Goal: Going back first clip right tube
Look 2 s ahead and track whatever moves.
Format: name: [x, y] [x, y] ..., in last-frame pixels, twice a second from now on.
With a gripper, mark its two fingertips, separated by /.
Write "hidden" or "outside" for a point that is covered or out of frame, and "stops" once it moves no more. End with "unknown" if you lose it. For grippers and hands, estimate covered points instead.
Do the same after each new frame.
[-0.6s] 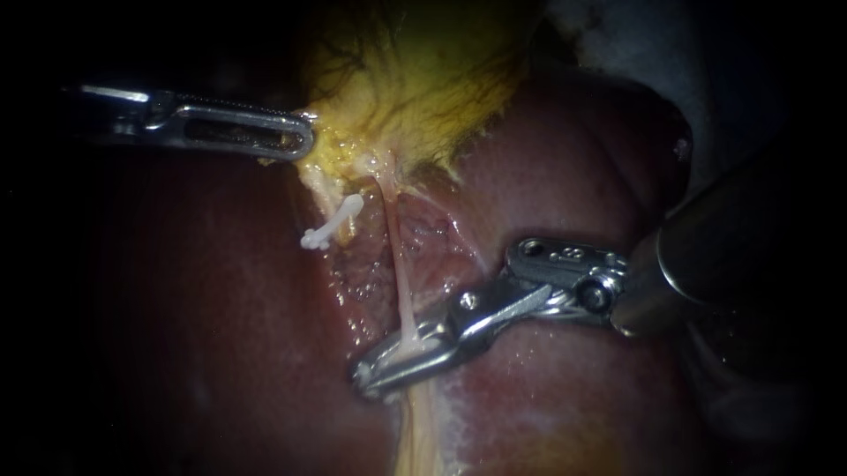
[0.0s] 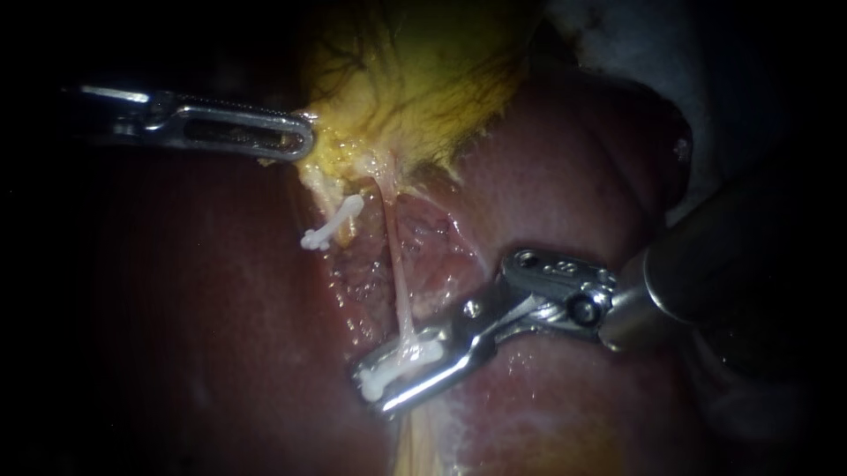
white surgical clip: [400, 366] [434, 357] [398, 364] stops
white surgical clip: [332, 223] [332, 223] [328, 225] [328, 225] [348, 235]
thin pink tissue tube: [405, 312] [434, 312] [404, 312] [404, 312] [413, 315]
left gripper: [311, 128]/[310, 147] [310, 128]/[308, 147] [307, 128]/[306, 147] [307, 130]/[306, 148] [328, 138]/[324, 157]
right gripper: [352, 372]/[380, 414] [418, 337]/[438, 381] [455, 214]/[453, 304] [512, 218]/[507, 311] [523, 217]/[521, 312]

